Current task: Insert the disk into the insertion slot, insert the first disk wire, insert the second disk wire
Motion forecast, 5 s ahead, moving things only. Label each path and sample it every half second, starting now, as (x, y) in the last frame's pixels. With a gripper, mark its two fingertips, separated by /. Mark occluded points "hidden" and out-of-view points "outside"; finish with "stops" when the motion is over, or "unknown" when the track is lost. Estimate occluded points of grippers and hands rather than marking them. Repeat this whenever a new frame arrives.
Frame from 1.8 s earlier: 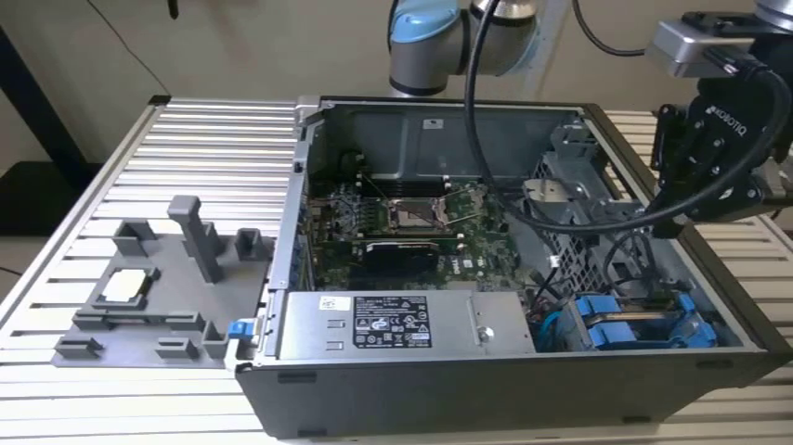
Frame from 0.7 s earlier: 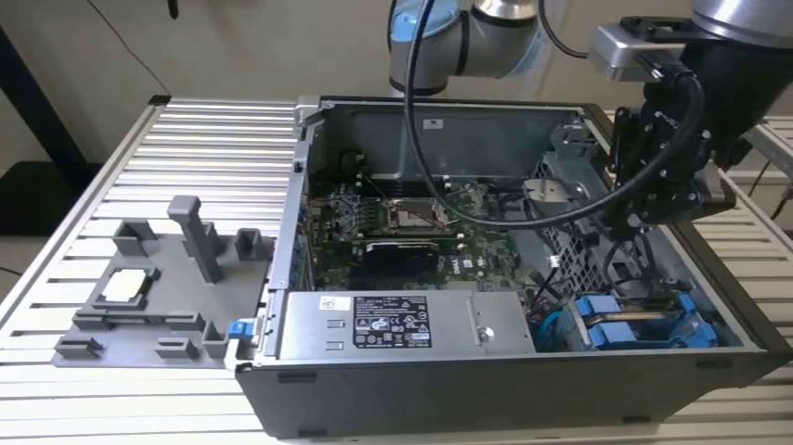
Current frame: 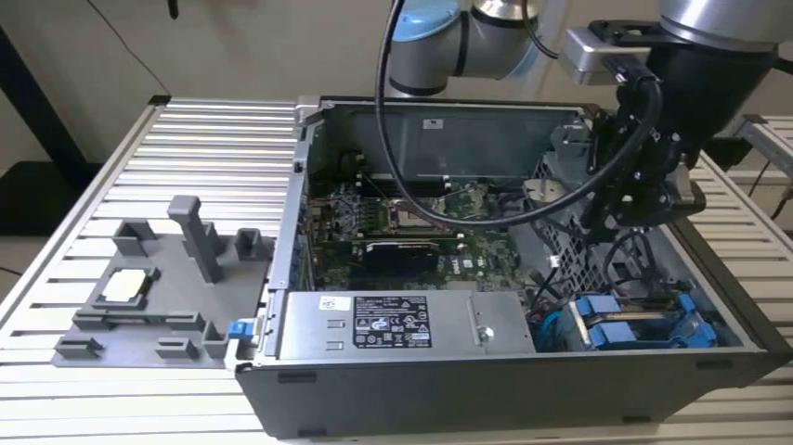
gripper: (592, 225)/(599, 237) (591, 225)/(598, 238) (592, 229)/(599, 241) (589, 229)/(596, 241) (586, 231)/(594, 242) (584, 232)/(592, 243) stops

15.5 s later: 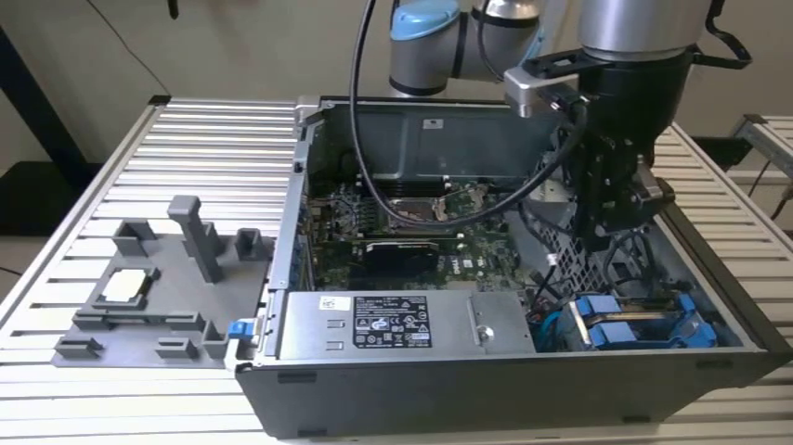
black disk wire: (553, 250) (553, 250) (554, 251) (558, 252) (559, 252) (559, 252) (559, 252) (559, 252) (560, 253) (564, 255) (569, 257)
gripper: (584, 232)/(596, 246) (585, 227)/(596, 240) (581, 230)/(592, 243) (584, 235)/(591, 243) (588, 240)/(591, 243) (589, 241)/(593, 246) (587, 240)/(595, 249) (587, 241)/(595, 249) (589, 243)/(593, 247) (591, 245)/(594, 248) (601, 251)/(604, 255)

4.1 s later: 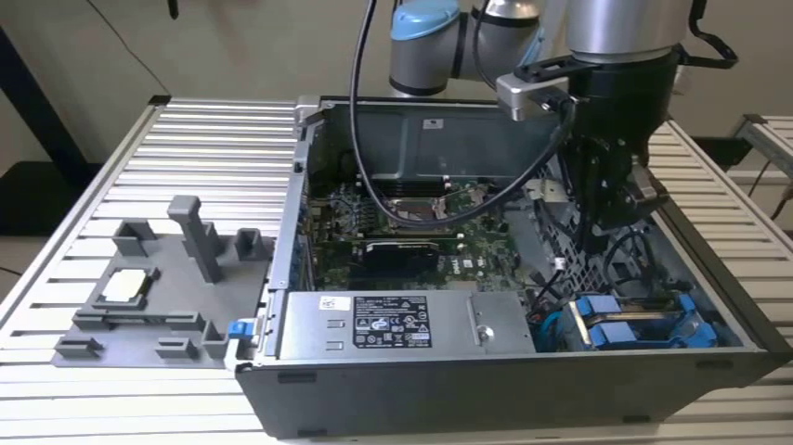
black disk wire: (560, 253) (565, 256) (570, 258) (574, 260) (580, 263) (587, 267) (589, 266) (587, 264) (583, 261) stops
gripper: (589, 244)/(593, 247) (592, 245)/(595, 249) (604, 253)/(607, 257) (615, 262)/(619, 266) (626, 275)/(630, 279) (636, 290)/(640, 294) (644, 301)/(648, 306) (637, 293)/(641, 297) (627, 279)/(631, 284) (623, 271)/(626, 276) (625, 272)/(629, 277)

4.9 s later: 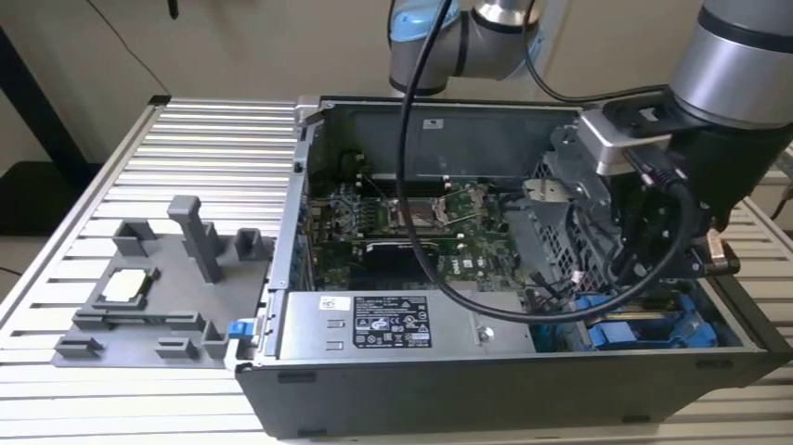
gripper: (624, 272)/(628, 277) (631, 273)/(634, 278) (637, 279)/(641, 284) (639, 284)/(642, 289) (638, 285)/(641, 290) (638, 286)/(641, 291) (640, 287)/(644, 292) (639, 288)/(643, 293) (638, 290)/(642, 297) (639, 290)/(646, 302) (640, 291)/(647, 303)

